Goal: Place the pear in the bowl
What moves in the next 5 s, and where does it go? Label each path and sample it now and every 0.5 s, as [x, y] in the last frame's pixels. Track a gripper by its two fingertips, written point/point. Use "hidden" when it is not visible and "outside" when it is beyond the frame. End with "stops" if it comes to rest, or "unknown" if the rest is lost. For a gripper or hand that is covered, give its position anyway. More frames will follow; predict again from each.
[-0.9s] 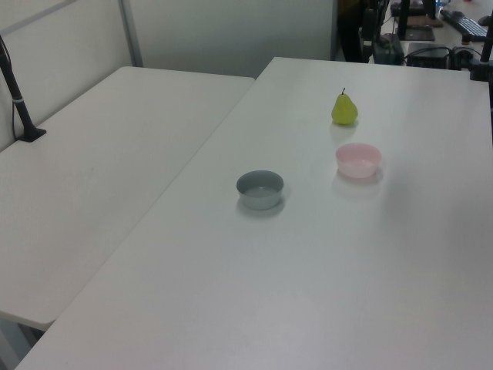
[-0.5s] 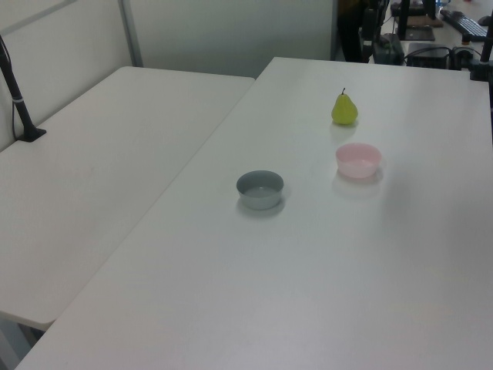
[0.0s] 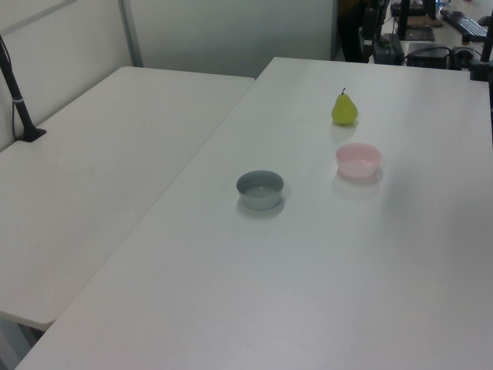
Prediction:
green pear: [344, 110] [344, 110] [344, 110] [344, 110] [344, 110] [344, 110] [344, 110] [345, 108] [359, 80] [376, 53] [376, 51]
gripper: [375, 42]/[367, 55] [375, 38]/[376, 51] [387, 23]/[391, 37] [375, 44]/[376, 58] [358, 70]/[354, 84] [351, 88]/[346, 103] [347, 99]/[342, 112] [345, 102]/[342, 111] [360, 75]/[357, 84] [378, 41]/[376, 49] [375, 39]/[374, 47]

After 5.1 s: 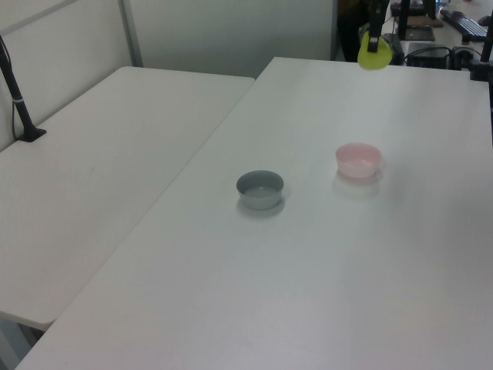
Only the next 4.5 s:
green pear: [374, 52] [362, 98] [360, 133] [357, 147] [359, 154] stops
gripper: [373, 44]/[372, 52] [361, 89]/[361, 97] [358, 125]/[358, 134] [352, 143]/[353, 153] [353, 142]/[353, 154] [359, 119]/[359, 135] [372, 66]/[368, 79] [381, 35]/[374, 48] [374, 37]/[366, 48] [371, 42]/[364, 54]

